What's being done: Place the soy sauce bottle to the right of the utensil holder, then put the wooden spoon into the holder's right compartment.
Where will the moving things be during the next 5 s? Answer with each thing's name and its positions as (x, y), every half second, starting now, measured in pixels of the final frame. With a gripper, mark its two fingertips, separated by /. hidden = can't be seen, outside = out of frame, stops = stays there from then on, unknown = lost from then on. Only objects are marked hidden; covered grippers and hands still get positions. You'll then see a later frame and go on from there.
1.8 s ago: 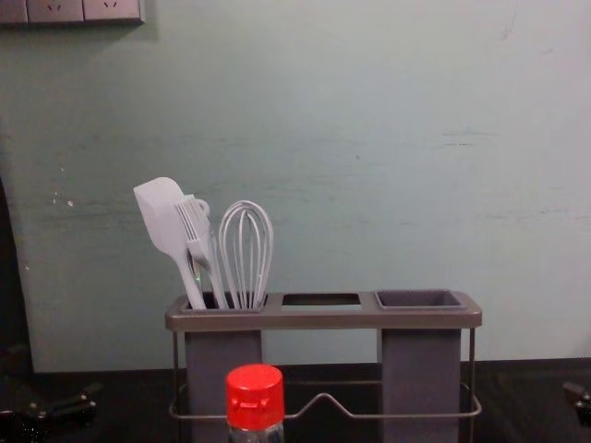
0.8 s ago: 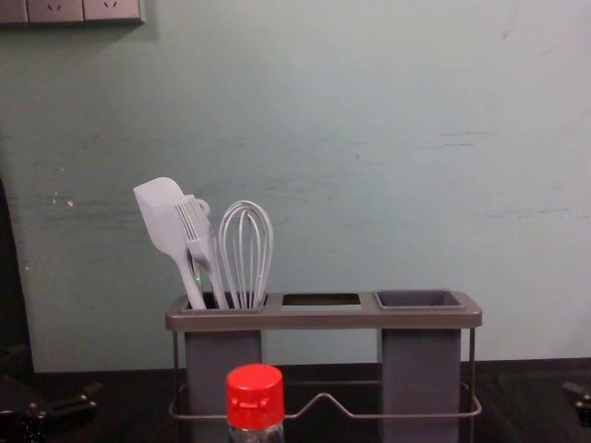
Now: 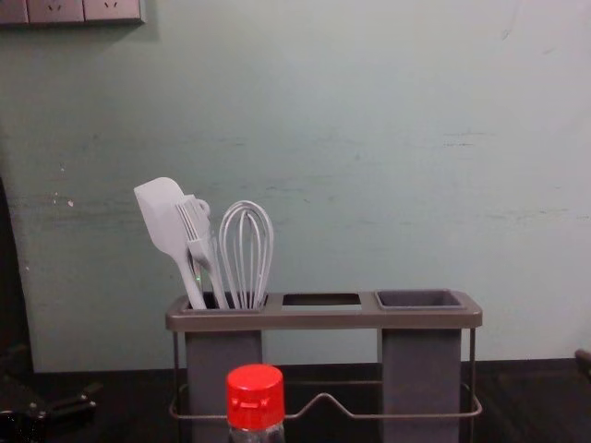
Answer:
soy sauce bottle with red cap: (256, 411) (256, 411) (256, 411) (256, 411) (256, 411) (256, 411) (256, 411) (256, 411) (255, 411) (259, 407) (317, 384)
right gripper: (579, 357)/(589, 328) outside (452, 416)/(496, 363) (389, 432)/(436, 374) (312, 441)/(367, 385) (266, 441)/(326, 384) (227, 441)/(290, 379) (215, 439)/(272, 379) (227, 428)/(267, 387) (241, 414)/(271, 382) (304, 355)/(333, 327)

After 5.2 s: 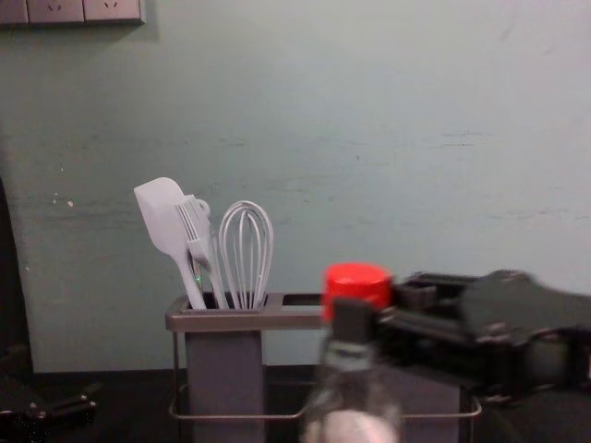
soy sauce bottle with red cap: (353, 371) (507, 378) (589, 434) (583, 399) (563, 364) (552, 367) (540, 370) (535, 370) stops
right gripper: (343, 319)/(372, 294) (473, 293)/(499, 272) outside outside (557, 290)/(584, 278) (544, 299)/(571, 286) (531, 307)/(557, 295) (523, 311)/(554, 297) (516, 314)/(560, 295) (514, 313)/(565, 290) (526, 287)/(575, 263)

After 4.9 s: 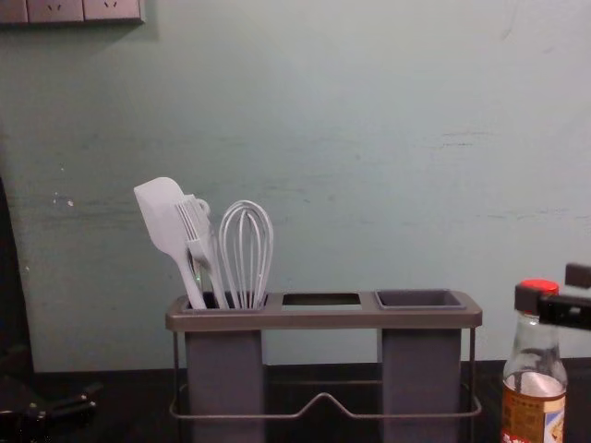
right gripper: (520, 298)/(570, 275) (530, 265)/(578, 236) (456, 336)/(504, 295) (356, 441)/(406, 411) outside outside outside outside outside outside (251, 381)/(301, 330)

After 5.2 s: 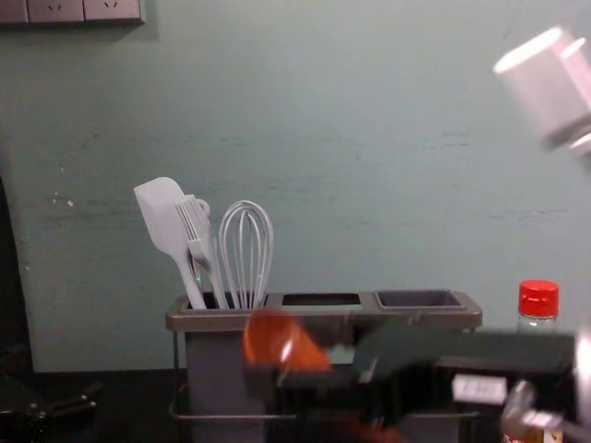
wooden spoon: (321, 388) (458, 229) (427, 153) (375, 162) (371, 186) (369, 208) (377, 225) (394, 245) (407, 268) (407, 284) (404, 290)
right gripper: (251, 381)/(301, 330) (345, 133)/(392, 113) (341, 65)/(403, 54) (304, 92)/(362, 81) (296, 116)/(353, 103) (294, 138)/(350, 124) (316, 159)/(371, 142) (345, 185)/(398, 168) (368, 213)/(420, 197) (374, 229)/(427, 214) (377, 229)/(431, 213)

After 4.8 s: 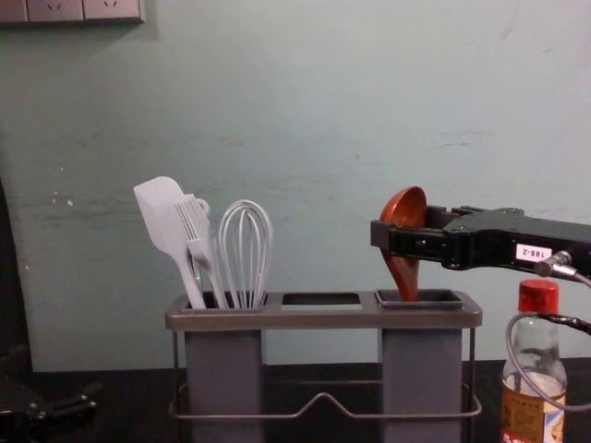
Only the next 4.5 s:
wooden spoon: (407, 287) (398, 294) (390, 301) stops
right gripper: (376, 233)/(428, 217) (378, 225)/(434, 208) (380, 217)/(440, 198) (460, 180)/(526, 165) outside outside outside outside outside outside

